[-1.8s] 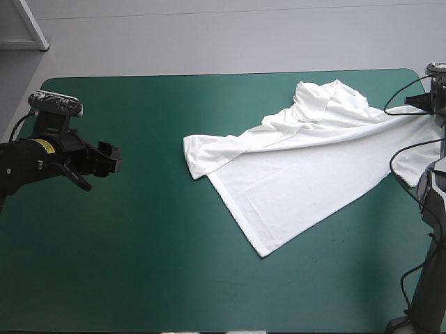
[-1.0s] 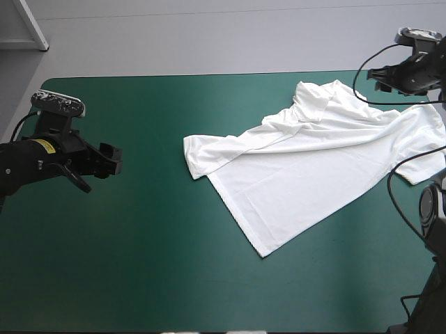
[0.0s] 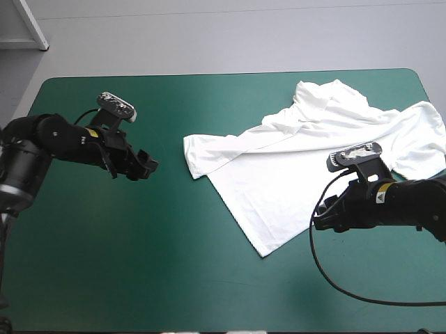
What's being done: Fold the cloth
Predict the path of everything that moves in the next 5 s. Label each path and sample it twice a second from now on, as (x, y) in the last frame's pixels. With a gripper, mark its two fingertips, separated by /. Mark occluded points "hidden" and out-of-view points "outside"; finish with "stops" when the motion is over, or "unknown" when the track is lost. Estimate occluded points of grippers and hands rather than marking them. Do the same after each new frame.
white T-shirt: (313, 157) (313, 157) (313, 157) (314, 157) (315, 157) (315, 157) (314, 158) (309, 153) (283, 112) (254, 65) (222, 93)
left gripper: (127, 151)/(150, 164) (159, 155)/(176, 169) (191, 159)/(202, 174) (200, 159)/(207, 169) (203, 160)/(207, 166) (203, 161)/(206, 164) (202, 161)/(205, 165) (196, 123)/(198, 127) outside outside outside
right gripper: (330, 202)/(361, 196) (326, 217)/(356, 208) (323, 231)/(351, 220) (304, 230)/(329, 218) (276, 238)/(296, 225) (256, 250)/(271, 238) (252, 248)/(257, 243) (266, 225)/(269, 222) outside outside outside

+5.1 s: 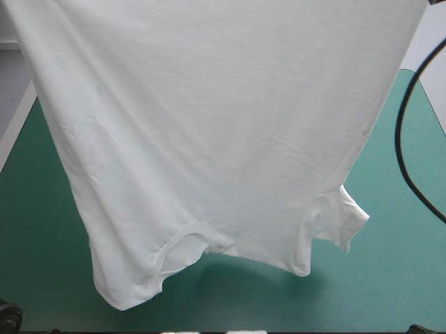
white T-shirt: (213, 104) (209, 115) (224, 37) (232, 53) (230, 110) (225, 148) (222, 182) (226, 196) (224, 202) stops
left gripper: outside outside outside outside (120, 77)/(124, 78) (112, 156)/(115, 158) (106, 229)/(109, 231) (108, 259)/(114, 261) (95, 260)/(112, 263) (79, 235)/(109, 239) (91, 250)/(118, 255)
right gripper: outside outside outside outside (324, 76)/(328, 74) (328, 166)/(332, 165) (331, 247)/(335, 245) (332, 269)/(338, 268) (330, 266)/(346, 262) (332, 225)/(362, 219) (334, 223)/(366, 217)

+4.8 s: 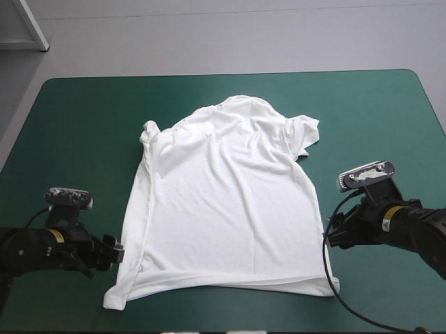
white T-shirt: (224, 204) (224, 204) (225, 202) (226, 198) (226, 196) (225, 190) (217, 149) (210, 97) (229, 102) (227, 99) (220, 60)
left gripper: (86, 238)/(115, 243) (101, 271)/(123, 275) (118, 261)/(129, 263) (127, 235)/(131, 237) (124, 225)/(128, 228) (122, 218)/(126, 220) (107, 141)/(112, 143) (71, 50)/(78, 52) outside outside outside
right gripper: (334, 221)/(366, 214) (334, 227)/(365, 220) (329, 234)/(359, 229) (323, 252)/(349, 250) (320, 273)/(334, 272) (318, 254)/(323, 253) (310, 149)/(315, 147) (323, 32)/(330, 31) outside outside outside

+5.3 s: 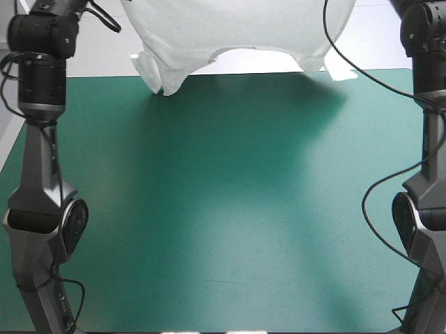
white T-shirt: (237, 21) (236, 73) (237, 109) (236, 140) (236, 170) (234, 182) stops
left gripper: outside (132, 61)/(136, 63) (140, 136)/(144, 137) (132, 190)/(137, 192) (120, 239)/(127, 243) (112, 244)/(127, 248) (108, 211)/(133, 214) (111, 159)/(137, 162) (123, 150)/(142, 154) (134, 148)/(147, 150) (146, 145)/(152, 147)
right gripper: outside (332, 62)/(336, 62) (332, 141)/(337, 140) (339, 193)/(344, 192) (347, 239)/(353, 238) (346, 242)/(362, 240) (343, 213)/(372, 210) (348, 179)/(378, 176) (342, 176)/(371, 174) (334, 164)/(361, 162) (327, 151)/(351, 150)

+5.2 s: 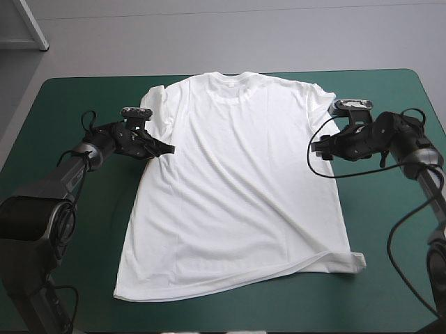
white T-shirt: (233, 184) (233, 184) (231, 180) (223, 155) (220, 119) (218, 99) (220, 101) (223, 106) (226, 112) (226, 130) (221, 179)
left gripper: (150, 144)/(153, 146) (150, 144)/(154, 146) (146, 136)/(149, 137) (118, 83)/(122, 85) (87, 48)/(92, 50) (75, 27)/(80, 29) (87, 44)/(92, 46) (104, 70)/(108, 72) (121, 95)/(125, 97) (120, 149)/(124, 150) (109, 225)/(113, 227)
right gripper: (324, 147)/(348, 145) (318, 146)/(331, 145) (316, 137)/(320, 136) (330, 87)/(334, 86) (339, 49)/(344, 47) (346, 19)/(351, 18) (340, 33)/(345, 31) (332, 55)/(336, 54) (323, 78)/(328, 78) (331, 140)/(335, 139) (331, 216)/(336, 215)

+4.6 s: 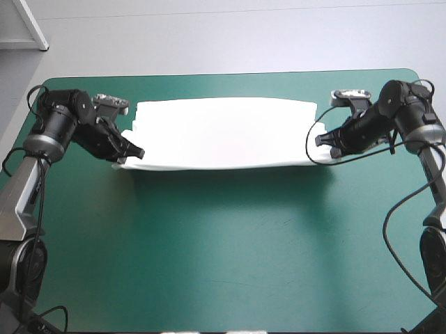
white T-shirt: (226, 134) (219, 187) (218, 197) (217, 198) (217, 198) (217, 198) (217, 197) (208, 199) stops
left gripper: (119, 160)/(123, 161) (107, 236)/(112, 238) (100, 227)/(123, 232) (60, 187)/(85, 189) (76, 200)/(97, 200) (96, 197)/(111, 199) (105, 194)/(112, 195) (98, 193)/(102, 195) (100, 194)/(104, 195) (115, 195)/(119, 196) (124, 196)/(128, 197)
right gripper: (333, 153)/(337, 152) (331, 226)/(336, 225) (326, 214)/(347, 210) (328, 184)/(354, 180) (325, 185)/(351, 183) (323, 186)/(349, 184) (323, 184)/(349, 181) (323, 183)/(348, 180) (323, 179)/(349, 176) (324, 173)/(351, 170) (324, 169)/(352, 166)

